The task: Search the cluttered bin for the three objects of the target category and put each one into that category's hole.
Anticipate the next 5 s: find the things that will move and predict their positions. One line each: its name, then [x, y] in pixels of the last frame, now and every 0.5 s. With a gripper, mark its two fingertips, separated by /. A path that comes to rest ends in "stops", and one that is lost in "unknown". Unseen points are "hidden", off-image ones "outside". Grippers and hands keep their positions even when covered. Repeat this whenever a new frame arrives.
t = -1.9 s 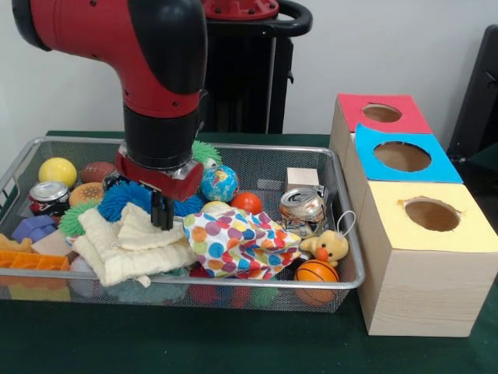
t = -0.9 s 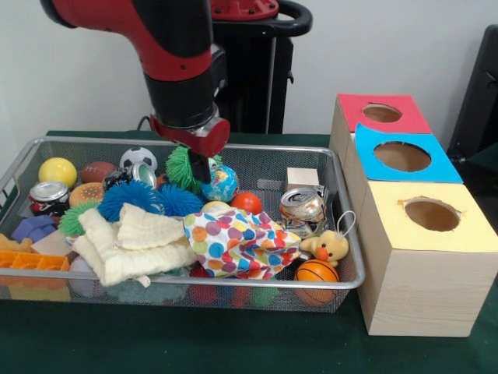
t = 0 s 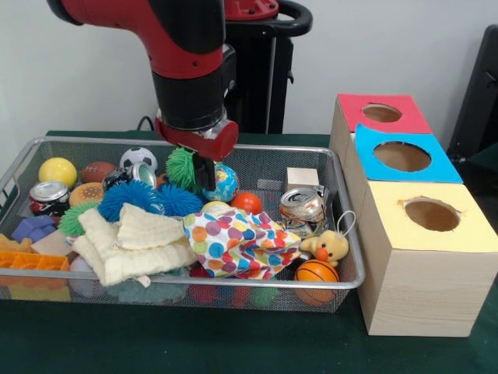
gripper: [200, 188]/[200, 188] [171, 201]/[171, 201] [116, 227]/[116, 227] [55, 252]/[55, 252] [38, 259]/[38, 259] [32, 271]/[32, 271] [31, 272]/[31, 272] [31, 270]/[31, 270] [34, 262]/[34, 262] [30, 239]/[30, 239] [20, 238]/[20, 238]

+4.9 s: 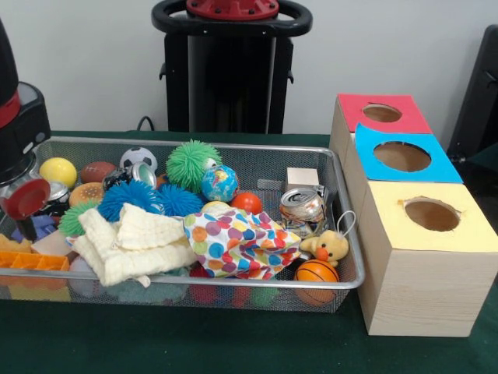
cream cloth: [132, 246] [132, 246] [132, 246] [132, 246] [133, 246] [136, 245] [148, 244] [162, 243] [179, 238] [183, 234] [185, 227]
mint green cloth: [148, 280] [148, 280] [148, 280] [148, 280] [148, 280] [150, 280] [160, 280] [172, 280] [185, 279] stops
polka-dot cloth: [240, 243] [240, 243] [240, 243] [240, 243] [240, 243] [242, 243] [250, 241] [258, 240] [264, 239] stops
wooden cube: [55, 250] [55, 250] [55, 250] [57, 249] [64, 248] [68, 249] [82, 252] [98, 254] [117, 254] stops
gripper: [23, 235]/[23, 235] [17, 249]/[17, 249] [17, 249]/[17, 249] [20, 248]/[20, 248] [42, 254]/[42, 254] [42, 257]/[42, 257] [62, 258]/[62, 258] [78, 258]/[78, 258] [104, 258]/[104, 258] [140, 251]/[140, 251] [149, 238]/[149, 238]

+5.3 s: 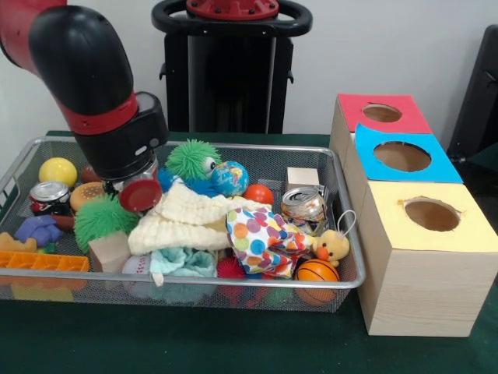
cream cloth: [185, 221] [189, 203] [176, 210] stops
gripper: [152, 228]/[152, 228] [147, 184]/[147, 184] [132, 125]/[132, 125] [108, 133]/[108, 133] [34, 192]/[34, 192] outside outside outside [38, 234]/[38, 234] [105, 255]/[105, 255] [110, 267]/[110, 267]

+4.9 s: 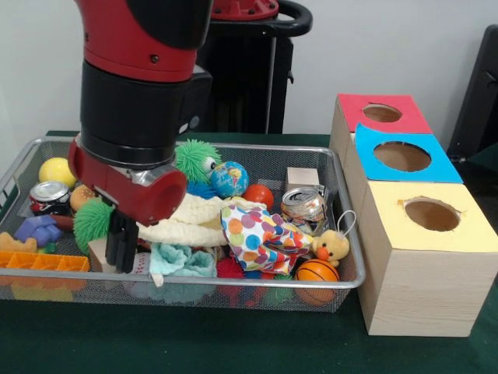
gripper: [112, 264]/[112, 264] [89, 264]/[89, 264] [114, 248]/[114, 248] [163, 257]/[135, 239] [162, 271]/[134, 252] [150, 264]/[125, 246] [157, 238]/[135, 221] [166, 230]/[144, 213] [165, 255]/[143, 238] [159, 276]/[138, 258] [158, 288]/[137, 269]

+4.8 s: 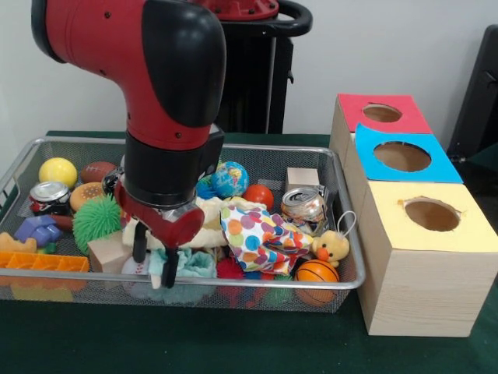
cream cloth: [176, 219] [176, 218] [180, 213] [180, 211] [178, 213] [179, 218] [176, 226] [173, 230] [168, 231] [162, 227] [160, 215]
mint green cloth: [181, 275] [183, 273] [183, 271] [183, 271] [183, 272] [183, 273] [182, 276] [182, 277] [181, 278] [178, 274] [150, 252]
gripper: [158, 284]/[136, 266] [166, 285]/[144, 267] [182, 246]/[161, 230] [189, 235]/[167, 220] [190, 241]/[168, 225] [196, 248]/[174, 233] [187, 273]/[164, 259] [186, 269]/[166, 257] [168, 262]/[168, 262] [158, 249]/[158, 249] [118, 206]/[118, 206]

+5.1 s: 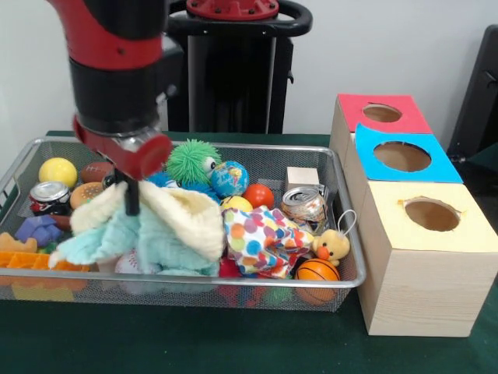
cream cloth: [160, 212] [108, 194] [80, 166] [84, 121] [73, 87] [57, 76] [61, 90] [66, 124] [81, 153] [90, 158] [92, 162]
mint green cloth: [143, 246] [117, 228] [105, 206] [105, 171] [85, 141] [67, 138] [63, 150] [60, 174] [58, 192] stops
gripper: [117, 206]/[117, 206] [57, 176]/[57, 176] [44, 141]/[44, 141] [56, 97]/[56, 97] [36, 48]/[36, 48] [23, 30]/[23, 30] [30, 45]/[30, 45] [34, 94]/[34, 94] [58, 125]/[58, 125] [82, 131]/[82, 131] [89, 141]/[89, 141]

